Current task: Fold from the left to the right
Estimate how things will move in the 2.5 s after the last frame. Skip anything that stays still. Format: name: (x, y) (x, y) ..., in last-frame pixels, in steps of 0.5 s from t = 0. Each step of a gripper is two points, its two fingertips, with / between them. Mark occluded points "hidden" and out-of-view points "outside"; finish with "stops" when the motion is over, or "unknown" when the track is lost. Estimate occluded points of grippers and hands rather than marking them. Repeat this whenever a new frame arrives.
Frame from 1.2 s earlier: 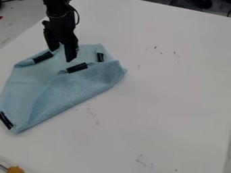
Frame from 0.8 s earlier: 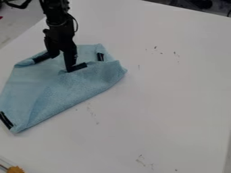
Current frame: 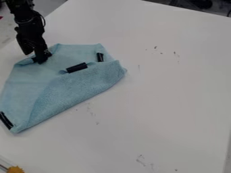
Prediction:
light blue towel: (56, 83) (57, 83) (58, 83) (60, 83) (62, 85) (65, 87)
black robot gripper: (41, 63)/(28, 54) (43, 61)/(38, 60) (50, 60)/(46, 60) (57, 60)/(53, 60) (72, 72)/(68, 72) (86, 83)/(81, 84)

